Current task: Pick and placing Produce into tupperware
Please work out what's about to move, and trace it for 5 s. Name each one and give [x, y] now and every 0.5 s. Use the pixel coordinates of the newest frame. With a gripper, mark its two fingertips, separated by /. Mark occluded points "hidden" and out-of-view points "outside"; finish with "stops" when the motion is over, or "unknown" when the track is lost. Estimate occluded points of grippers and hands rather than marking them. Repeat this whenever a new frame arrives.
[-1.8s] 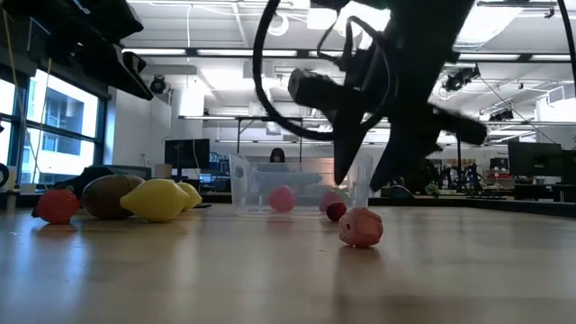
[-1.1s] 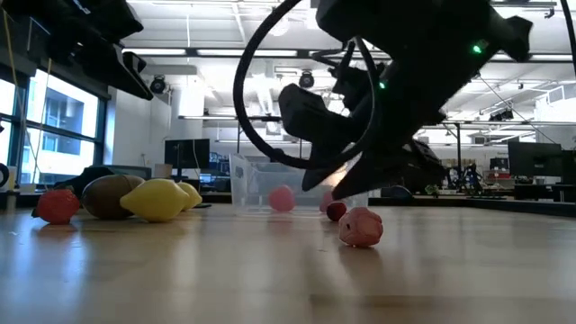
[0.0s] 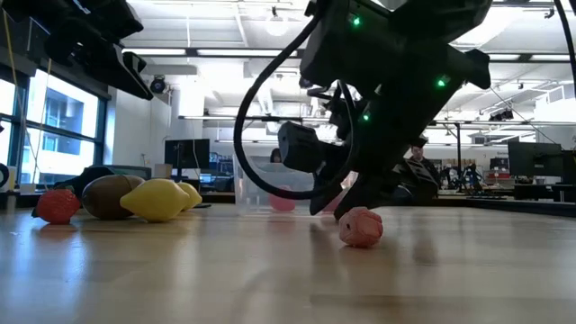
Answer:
wrinkled pink fruit: [361, 228] [361, 228] [361, 228] [361, 228] [371, 231] stops
robot's right gripper: [312, 215]/[333, 220] [329, 218]/[349, 223] [339, 219]/[359, 225] [354, 216]/[375, 224] [360, 217]/[381, 223] [351, 208]/[370, 209] [352, 206]/[371, 205] [342, 203]/[373, 202] [338, 211]/[370, 210] [338, 214]/[368, 214] [341, 216]/[364, 216]

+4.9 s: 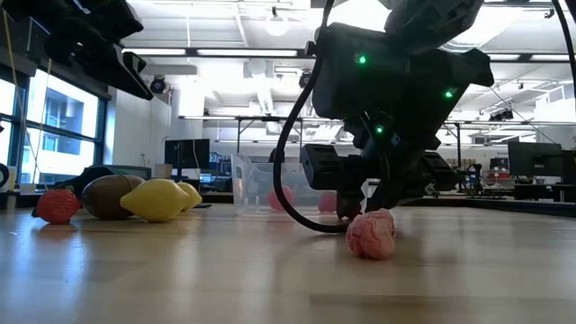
dark red cherry: [352, 211] hidden hidden hidden hidden hidden hidden [321, 109] [282, 57] [293, 94] [300, 166]
robot's right gripper: [340, 216]/[365, 216] [343, 214]/[361, 215] [347, 214]/[365, 215] [347, 215]/[363, 216] [352, 218]/[363, 218] [355, 219]/[363, 219] [358, 217]/[366, 217] [335, 153]/[343, 154] [276, 62]/[283, 64] [290, 99]/[296, 101] [294, 170]/[301, 172]

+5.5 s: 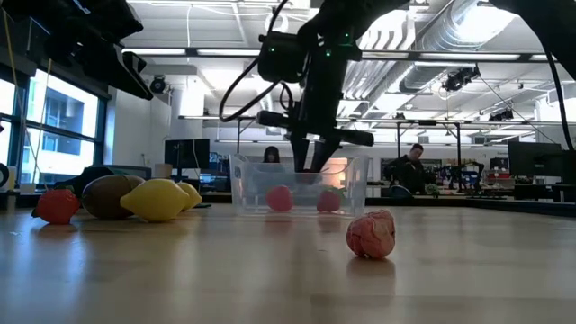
dark red cherry: [306, 176] [308, 176] [297, 196] [293, 203] stops
robot's right gripper: [301, 181]/[307, 182] [301, 181]/[313, 183] [301, 181]/[313, 183] [287, 107]/[298, 113] outside outside/[349, 12] [374, 12]/[357, 30] [394, 34]/[355, 58] [385, 130]/[331, 140] [412, 223]/[348, 215] [402, 230]/[343, 218]

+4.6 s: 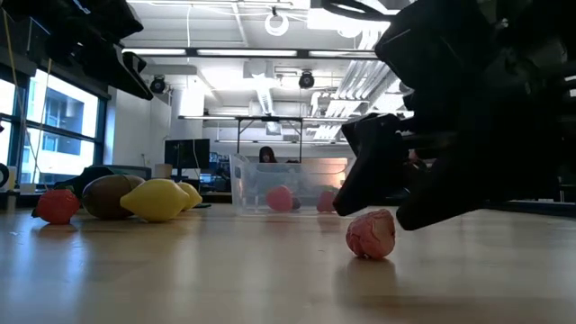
wrinkled pink fruit: [371, 235] [371, 235] [371, 235] [371, 235] [371, 235] [371, 235] [373, 236] [349, 195] [298, 105] [260, 44] [293, 135]
robot's right gripper: [402, 226]/[343, 215] [402, 235]/[343, 222] [396, 237]/[338, 223] [406, 238]/[348, 227] [392, 253]/[339, 239] [395, 261]/[350, 250] [391, 258]/[357, 251] [373, 231]/[342, 229] [253, 2]/[249, 21] [251, 56]/[257, 62] [288, 156]/[298, 160]

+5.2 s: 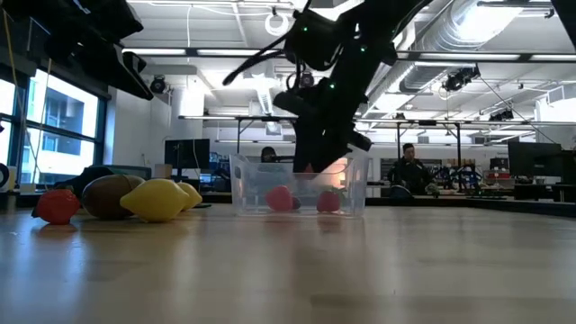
dark red cherry: [293, 203] [293, 203] [293, 203] [293, 203] [293, 203] [313, 203] [322, 204] stops
wrinkled pink fruit: [306, 171] [316, 187] [311, 201] [311, 202] [311, 202] [331, 203] [342, 203] stops
clear plastic container: [300, 185] [300, 185] [300, 185] [300, 185] [300, 185] [319, 186] [330, 186] stops
round red fruit: [279, 199] [279, 199] [279, 199] [279, 199] [279, 199] [298, 199] [310, 200] stops
strawberry with green stem: [329, 201] [333, 201] [332, 201] [332, 201] [332, 201] [351, 202] [363, 202] stops
robot's right gripper: [296, 175]/[307, 178] [306, 193]/[317, 195] [304, 193]/[316, 196] [291, 163]/[303, 167] [322, 174]/[333, 176] [349, 182]/[359, 182] [366, 174]/[376, 173] [332, 143]/[342, 147] [320, 108]/[329, 113] [315, 162]/[326, 166] [319, 177]/[330, 180]

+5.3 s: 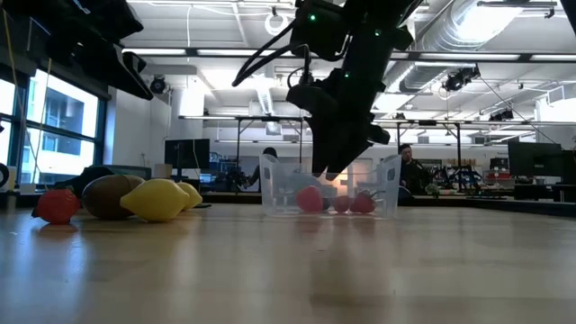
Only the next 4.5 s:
robot's right gripper: [317, 176]/[328, 180] [315, 177]/[327, 182] [295, 181]/[309, 188] [293, 173]/[307, 179] [280, 58]/[285, 64] [360, 33]/[358, 38] [390, 45]/[387, 50] [406, 42]/[402, 47] [418, 47]/[414, 51] [418, 46]/[415, 51]

